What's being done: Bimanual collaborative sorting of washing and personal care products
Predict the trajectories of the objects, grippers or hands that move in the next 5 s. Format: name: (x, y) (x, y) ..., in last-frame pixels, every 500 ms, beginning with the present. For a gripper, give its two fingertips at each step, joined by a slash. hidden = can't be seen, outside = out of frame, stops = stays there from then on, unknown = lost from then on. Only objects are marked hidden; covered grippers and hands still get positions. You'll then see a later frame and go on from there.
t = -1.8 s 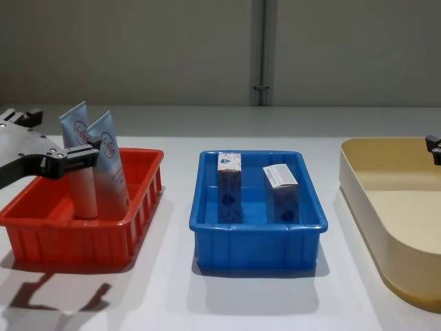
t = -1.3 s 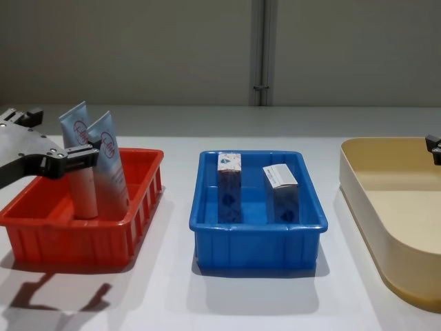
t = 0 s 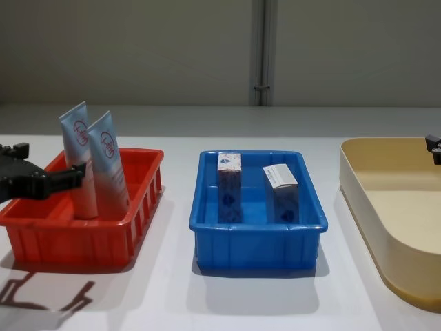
left gripper: (25, 150)/(82, 170) (42, 153)/(96, 170) (55, 152)/(108, 168) (64, 154)/(114, 168) (74, 153)/(124, 164) (81, 152)/(130, 163) (87, 152)/(134, 163) (91, 151)/(138, 163) (94, 150)/(140, 162) (100, 151)/(137, 161) (112, 154)/(127, 159)

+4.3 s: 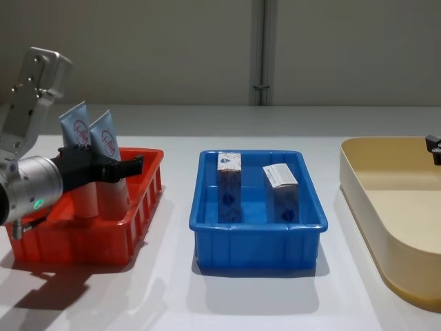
blue and white cleanser tube: (110, 165) (113, 165) (114, 165) (116, 161) (98, 139) (69, 119) (44, 116) (71, 121) (133, 128) (190, 133) (246, 137)
left gripper: (95, 150)/(141, 161) (107, 153)/(131, 160) (114, 155)/(126, 159) (117, 147)/(127, 150) (98, 123)/(109, 126) (69, 102)/(79, 105) (43, 99)/(53, 102) (73, 105)/(82, 108) (138, 112)/(147, 115) (197, 117)/(205, 121) (253, 121)/(261, 126)

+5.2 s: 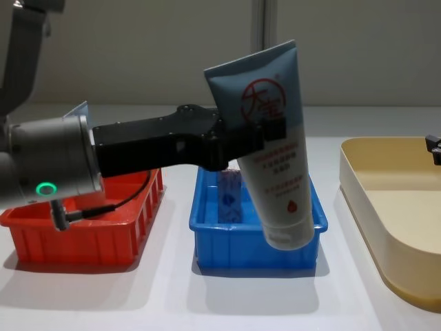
blue and white cleanser tube: (269, 139) (310, 136) (331, 137) (328, 137) (328, 137) (327, 137) (327, 137) (327, 137) (326, 136) (326, 137) (324, 141)
left gripper: (276, 123)/(284, 128) (318, 119)/(327, 125) (340, 120)/(349, 126) (338, 120)/(347, 126) stops
right gripper: (429, 143)/(440, 117) (429, 143)/(440, 117) (429, 143)/(440, 117) (424, 143)/(440, 116) (418, 153)/(440, 120) (406, 163)/(436, 125) (392, 174)/(423, 131) (376, 189)/(397, 141) (343, 204)/(357, 153) (312, 207)/(328, 156) (292, 206)/(309, 158)

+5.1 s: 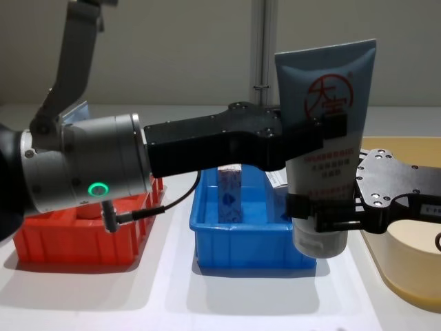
blue and white cleanser tube: (324, 142) (324, 140) (323, 138) (323, 138) (324, 138) (324, 138) (325, 137) (325, 137) (340, 132) (399, 118) (430, 99)
left gripper: (336, 119)/(345, 125) (336, 118)/(345, 124) (336, 117)/(345, 122) (336, 117)/(345, 121) (334, 116)/(346, 123) (333, 115)/(349, 124) (322, 110)/(360, 131) (316, 107)/(365, 135) stops
right gripper: (289, 205)/(306, 159) (289, 201)/(304, 163) (290, 198)/(302, 167) (291, 195)/(301, 169) (291, 194)/(301, 170) (291, 193)/(301, 170) (291, 193)/(301, 170) (291, 192)/(301, 169) (307, 185)/(318, 164) (362, 163)/(374, 145) (396, 137)/(409, 123)

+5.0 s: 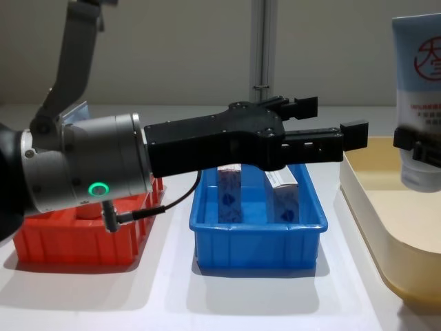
blue and white cleanser tube: (430, 99) (435, 102) (439, 104) (439, 105) (430, 114) (428, 126) (431, 139) (434, 152) (431, 162) (429, 172) (385, 197)
right gripper: (396, 137)/(409, 123) (405, 136)/(419, 123) (414, 135)/(429, 124) (415, 134)/(430, 125) (408, 142)/(424, 133) (408, 152)/(423, 144) (412, 165)/(427, 157) (416, 178)/(431, 170) (413, 181)/(436, 169) (411, 184)/(440, 169) (406, 186)/(440, 167)

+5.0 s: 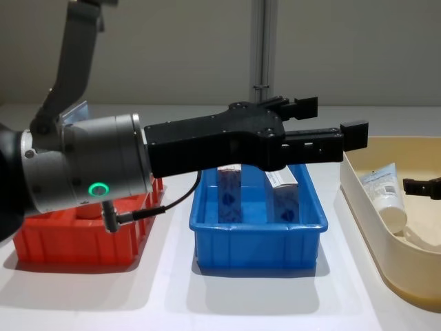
left gripper: (316, 107)/(366, 135) (316, 107)/(366, 135) (316, 107)/(366, 135) (303, 110)/(353, 138) (287, 115)/(336, 142) (246, 122)/(294, 148) (189, 127)/(237, 153) (133, 128)/(184, 153) (78, 123)/(133, 148) (40, 116)/(99, 143) (39, 115)/(97, 143)
right gripper: (406, 186)/(440, 167) (412, 170)/(440, 152) (415, 139)/(440, 123) (420, 135)/(440, 118) (425, 131)/(440, 112) (429, 130)/(440, 109) (429, 137)/(440, 113) (428, 143)/(440, 117) stops

